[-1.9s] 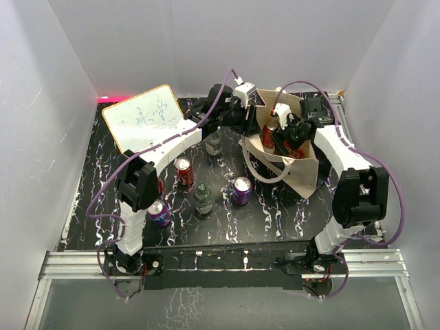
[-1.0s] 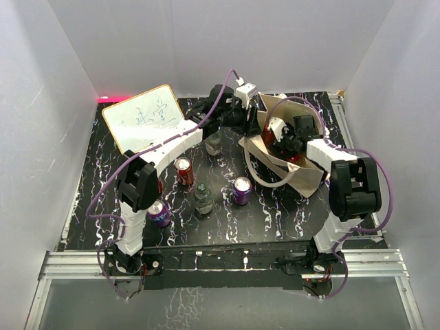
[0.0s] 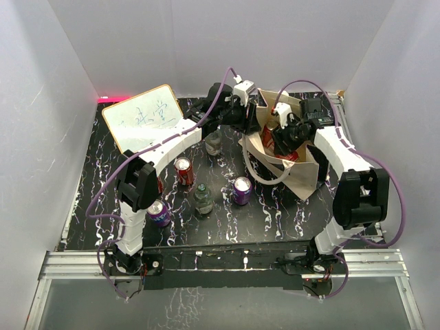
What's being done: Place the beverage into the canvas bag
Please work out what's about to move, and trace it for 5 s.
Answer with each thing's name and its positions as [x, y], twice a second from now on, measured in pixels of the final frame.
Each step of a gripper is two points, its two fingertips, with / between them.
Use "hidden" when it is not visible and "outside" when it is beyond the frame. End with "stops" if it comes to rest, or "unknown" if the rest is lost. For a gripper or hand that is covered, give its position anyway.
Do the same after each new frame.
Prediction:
red cola can: [287, 151] [286, 144] [287, 141] [292, 137] [298, 132] [298, 129] [299, 126] [298, 126] [298, 126] [296, 124] [294, 120]
robot's left gripper: [253, 125]/[261, 129] [253, 124]/[262, 128] [255, 111]/[268, 118] [264, 100]/[276, 106] [272, 100]/[282, 105] [259, 97]/[273, 103] [270, 93]/[283, 102] [278, 105]/[291, 107] [284, 105]/[295, 107] [288, 109]/[297, 110] [289, 107]/[296, 108]
robot's right gripper: [276, 151]/[286, 142] [276, 140]/[287, 131] [277, 136]/[290, 128] [282, 129]/[297, 121] [288, 125]/[303, 117] [290, 123]/[307, 115] [290, 121]/[307, 113] [290, 120]/[307, 112] [289, 120]/[306, 111] [287, 119]/[304, 109] [286, 117]/[303, 108]

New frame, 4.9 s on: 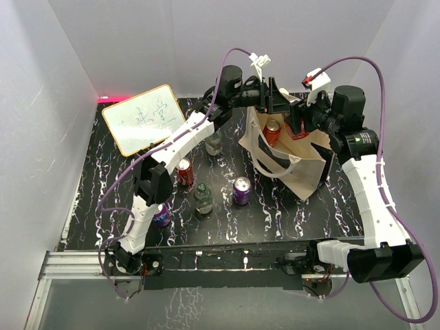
red cola can: [296, 122] [286, 107] [276, 99] [272, 89] [271, 84] [270, 85] [270, 85] [273, 94] [277, 108] [283, 116] [282, 121]
robot's left gripper: [289, 108]/[296, 109] [280, 100]/[289, 97] [264, 92]/[272, 85] [260, 78]/[267, 70] [260, 80]/[267, 71] [260, 80]/[267, 71] [260, 82]/[266, 73] [259, 83]/[269, 72] [258, 82]/[269, 72] [252, 84]/[266, 81] [240, 88]/[258, 96]
robot's right gripper: [286, 117]/[303, 108] [283, 118]/[305, 107] [279, 117]/[303, 106] [270, 110]/[292, 100] [265, 101]/[285, 91] [267, 99]/[282, 91] [267, 101]/[283, 94] [271, 103]/[288, 96] [275, 107]/[292, 101] [282, 114]/[300, 108] [283, 119]/[301, 112]

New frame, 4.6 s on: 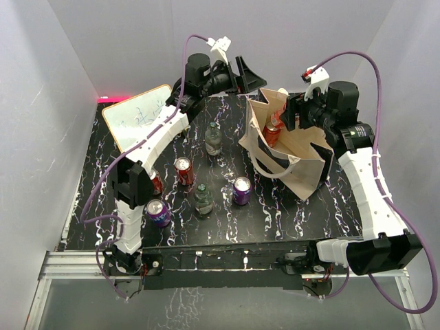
red cola can: [283, 116] [282, 122] [281, 128] [283, 133] [283, 135] [290, 131] [285, 134] [277, 139] [272, 142] [269, 143] [270, 146]
robot's left gripper: [252, 84]/[266, 82] [240, 88]/[258, 96] [243, 93]/[259, 104] [249, 100]/[264, 112] [254, 105]/[263, 113] [256, 111]/[259, 113] [256, 115]/[260, 117] [257, 117]/[260, 119] [259, 119]/[262, 121] [255, 119]/[258, 121] [253, 116]/[256, 117]
robot's right gripper: [282, 115]/[300, 108] [283, 119]/[301, 112] [280, 125]/[298, 118] [280, 129]/[297, 123] [279, 131]/[296, 125] [287, 129]/[304, 122] [279, 138]/[295, 130] [272, 146]/[287, 138] [262, 144]/[277, 135] [260, 143]/[274, 134] [268, 150]/[283, 142]

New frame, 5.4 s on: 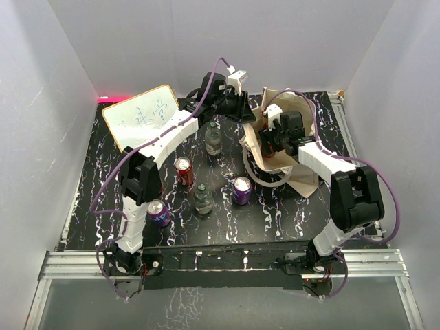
robot's right gripper: [263, 146]/[278, 138] [262, 146]/[276, 137] [268, 147]/[282, 139] [267, 144]/[281, 139] [265, 146]/[279, 139] [264, 146]/[278, 137] [264, 146]/[278, 137] [264, 148]/[280, 139] [265, 147]/[281, 140] [268, 145]/[282, 140] [273, 146]/[288, 141]

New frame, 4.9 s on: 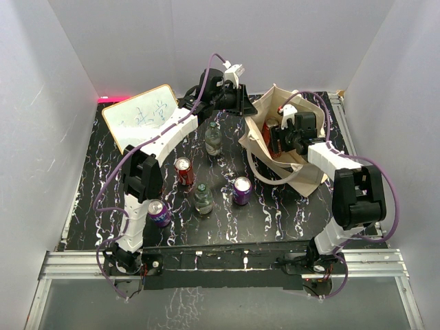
red cola can: [275, 145] [281, 143] [281, 141] stops
robot's left gripper: [254, 111]/[257, 111] [254, 111]/[256, 111] [253, 111]/[256, 111] [253, 110]/[256, 111] [254, 109]/[257, 110] [255, 108]/[258, 108] [256, 105]/[259, 106] [256, 104]/[259, 105] [257, 103]/[262, 103] [250, 95]/[265, 96] [206, 81]/[225, 81]
robot's right gripper: [271, 146]/[285, 141] [277, 144]/[291, 140] [277, 140]/[292, 137] [278, 140]/[295, 138] [277, 141]/[297, 137] [277, 140]/[298, 136] [280, 134]/[301, 127] [279, 127]/[299, 118] [279, 116]/[299, 104] [254, 136]/[269, 117] [237, 174]/[247, 152]

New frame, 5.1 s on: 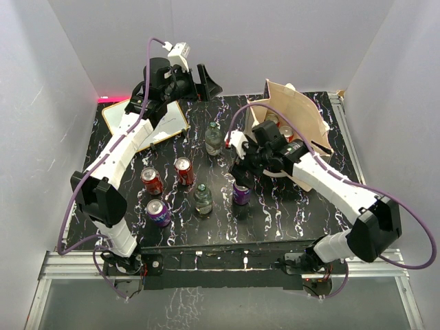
purple soda can: [241, 191] [241, 191] [241, 191] [239, 184] [247, 140] [289, 123] [294, 131] [302, 141] [300, 146] stops
robot's left gripper: [202, 88]/[222, 88] [200, 90]/[220, 90] [200, 90]/[220, 90] [203, 93]/[221, 94] [213, 96]/[229, 96] [234, 106]/[249, 107] [241, 108]/[254, 111] [242, 102]/[257, 106] [248, 98]/[262, 103] stops
robot's right gripper: [237, 183]/[246, 161] [237, 194]/[246, 173] [237, 195]/[244, 178] [236, 190]/[243, 175] [241, 135]/[254, 120] [282, 117]/[302, 108] [284, 131]/[301, 121] [296, 143]/[312, 133] [294, 150]/[308, 138] [286, 152]/[299, 141] [289, 152]/[302, 142]

